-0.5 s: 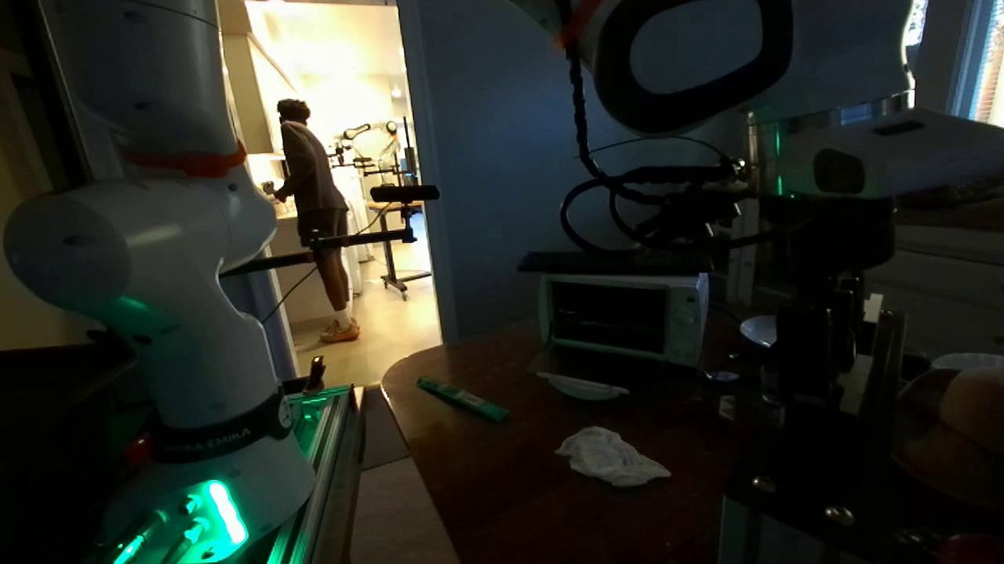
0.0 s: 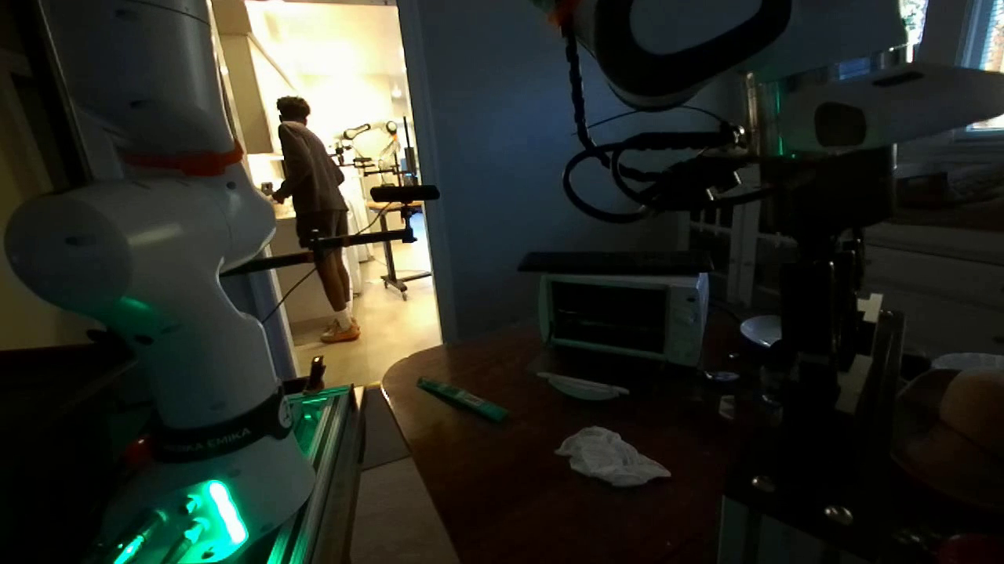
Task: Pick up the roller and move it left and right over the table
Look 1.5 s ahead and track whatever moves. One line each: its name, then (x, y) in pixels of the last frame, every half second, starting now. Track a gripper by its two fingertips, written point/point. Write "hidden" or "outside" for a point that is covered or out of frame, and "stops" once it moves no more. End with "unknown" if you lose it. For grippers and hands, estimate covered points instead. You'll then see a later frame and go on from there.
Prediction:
gripper: (821, 388)/(840, 335) (771, 331)/(798, 288) (681, 299)/(706, 264) (631, 298)/(633, 268)

